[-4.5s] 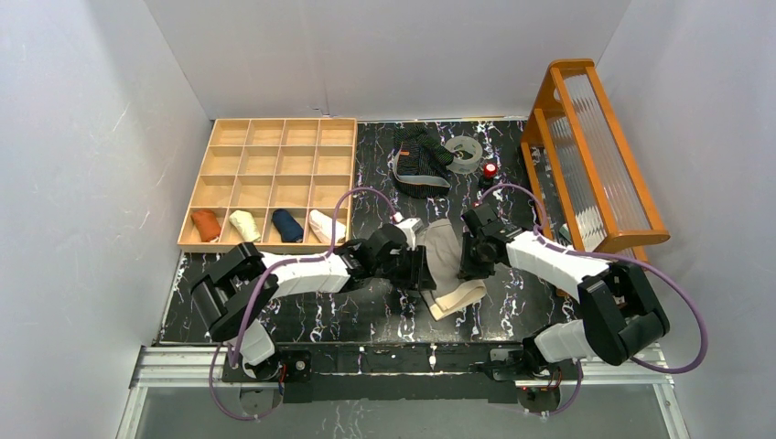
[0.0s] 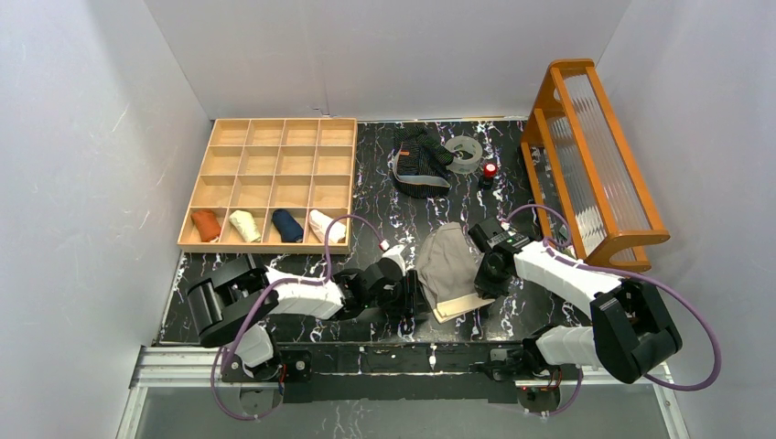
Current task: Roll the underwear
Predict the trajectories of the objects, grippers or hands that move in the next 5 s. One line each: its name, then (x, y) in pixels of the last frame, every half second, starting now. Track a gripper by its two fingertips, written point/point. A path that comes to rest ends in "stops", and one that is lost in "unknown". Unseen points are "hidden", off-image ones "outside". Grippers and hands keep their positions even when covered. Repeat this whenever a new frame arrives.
grey underwear with cream waistband: (451, 273) (442, 269) (433, 265) (425, 262) (416, 258) (411, 256) (413, 257) stops
robot's left gripper: (418, 308)/(430, 308) (430, 297)/(443, 293) (430, 294)/(433, 294) (397, 272)/(398, 272) (373, 281)/(391, 281) (379, 286)/(396, 283) (385, 286)/(395, 284) (388, 287)/(392, 286) (387, 282)/(389, 282) (394, 274)/(395, 274) (403, 274)/(405, 274)
robot's right gripper: (483, 296)/(484, 297) (482, 295)/(484, 296) (481, 294)/(483, 295) (446, 290)/(448, 291) (438, 287)/(441, 288) (424, 263)/(424, 263) (431, 276)/(431, 276) (430, 276)/(430, 276) (426, 274)/(429, 274) (425, 283)/(425, 283) (420, 282)/(420, 282)

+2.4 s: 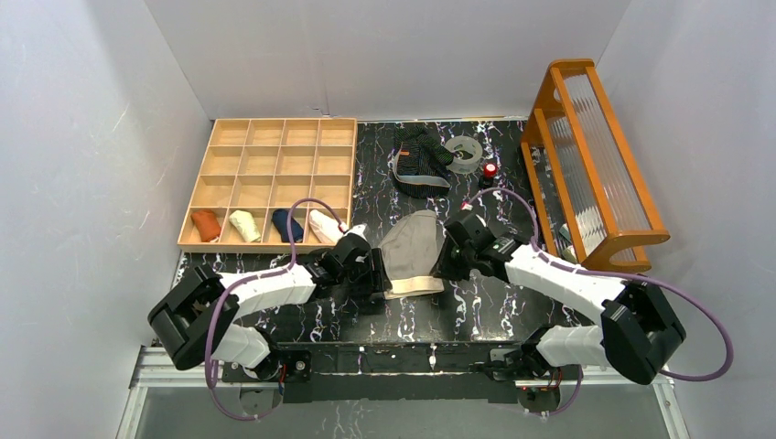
robot's left gripper: (374, 288)/(391, 285) (383, 286)/(396, 283) (387, 286)/(395, 284) (389, 284)/(391, 283) (388, 281)/(390, 281) (403, 268)/(405, 268) (413, 273)/(415, 273) (402, 277)/(404, 278) (402, 276)/(404, 276) (404, 275)/(406, 275) (419, 276)/(420, 276)
robot's right gripper: (432, 273)/(434, 273) (431, 276)/(431, 276) (430, 276)/(430, 276) (428, 276)/(431, 277) (426, 282)/(427, 282) (422, 282)/(422, 282) (419, 282)/(420, 282) (425, 270)/(425, 270) (420, 269)/(420, 269) (415, 264)/(415, 264) (416, 262)/(417, 263)

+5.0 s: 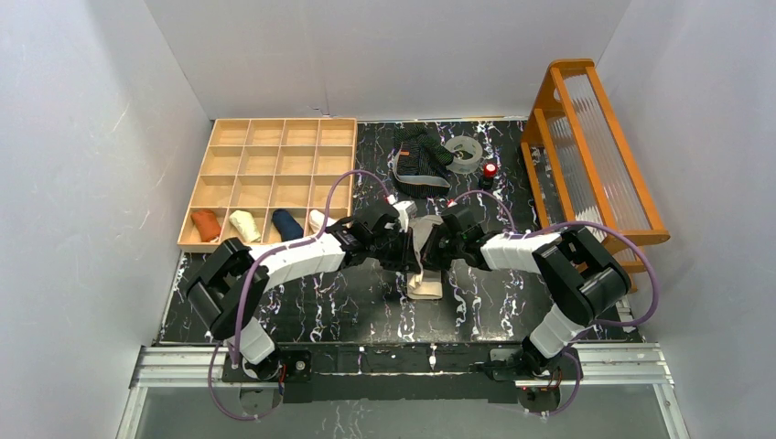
grey underwear with cream waistband: (426, 257) (430, 256) (437, 257) (443, 259) stops
robot's left gripper: (419, 271)/(421, 271) (418, 276)/(420, 277) (432, 273)/(434, 273) (448, 274)/(450, 275) (442, 279)/(446, 280) (449, 270)/(463, 273) (430, 244)/(447, 246) (397, 256)/(415, 257) (395, 258)/(414, 258) (401, 256)/(419, 256) (403, 257)/(421, 257)
robot's right gripper: (412, 263)/(412, 263) (427, 255)/(429, 256) (442, 263)/(442, 263) (446, 267)/(446, 267) (461, 256)/(464, 258) (460, 254)/(463, 256) (444, 254)/(445, 255) (421, 248)/(422, 249) (438, 250)/(439, 250) (435, 231)/(454, 237) (442, 271)/(468, 283)

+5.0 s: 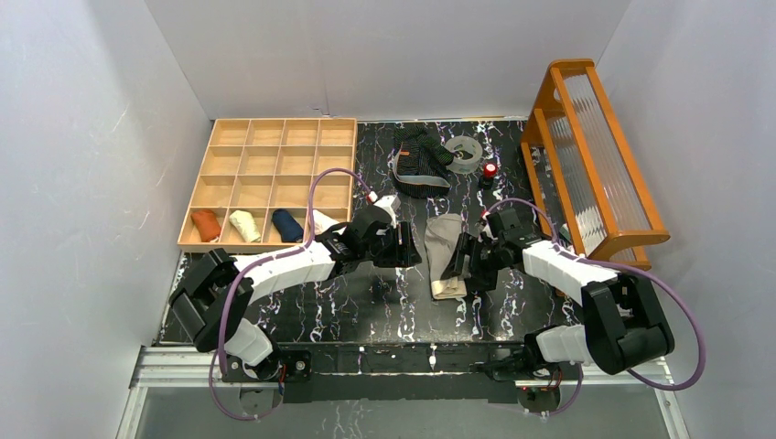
grey underwear with cream waistband: (446, 256) (445, 258) (438, 258) (428, 257) (421, 255) (416, 255) (416, 255) (407, 258) (394, 259) stops
robot's left gripper: (403, 259)/(421, 259) (404, 260)/(422, 260) (400, 279)/(417, 278) (399, 288)/(414, 285) (403, 289)/(413, 285) (404, 285)/(412, 280) (408, 283)/(410, 282) (387, 284)/(390, 284) (372, 285)/(375, 285) stops
robot's right gripper: (442, 277)/(463, 287) (447, 286)/(455, 291) (439, 287)/(441, 289) (429, 288)/(431, 289) (424, 286)/(426, 288) (423, 286)/(424, 287) (421, 284)/(425, 288) (419, 263)/(434, 262) (403, 292)/(405, 269) (389, 302)/(383, 282) (384, 299)/(379, 285)

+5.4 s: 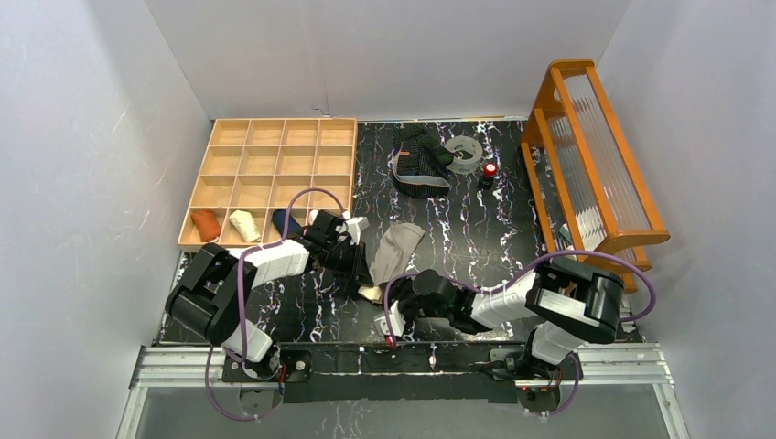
grey underwear with cream waistband: (390, 260) (395, 262) (400, 265) (412, 275) (414, 274) (415, 269) (385, 256) (373, 250) (389, 252) (404, 253) (407, 251)
robot's left gripper: (370, 285)/(373, 285) (370, 284)/(373, 284) (362, 276)/(374, 275) (363, 278)/(376, 276) (369, 294)/(382, 291) (386, 294)/(392, 292) (375, 281)/(378, 280) (345, 278)/(349, 276) (341, 284)/(355, 278) (360, 266)/(374, 264) (367, 273)/(381, 275)
robot's right gripper: (383, 299)/(379, 287) (379, 292)/(379, 292) (387, 292)/(387, 292) (401, 306)/(401, 306) (403, 306)/(403, 306) (403, 298)/(403, 298) (389, 283)/(389, 283) (363, 276)/(363, 276) (384, 280)/(384, 280) (395, 281)/(395, 281) (402, 274)/(402, 274)

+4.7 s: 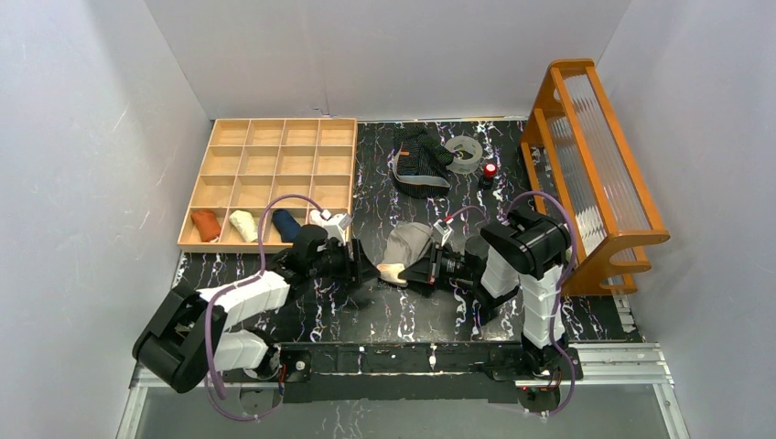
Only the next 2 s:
robot's left gripper: (365, 272)/(380, 273) (377, 267)/(391, 268) (392, 262)/(403, 263) stops
robot's right gripper: (400, 275)/(400, 275) (404, 273)/(404, 273) (406, 272)/(411, 273) (414, 263)/(426, 261) (416, 244)/(431, 240)

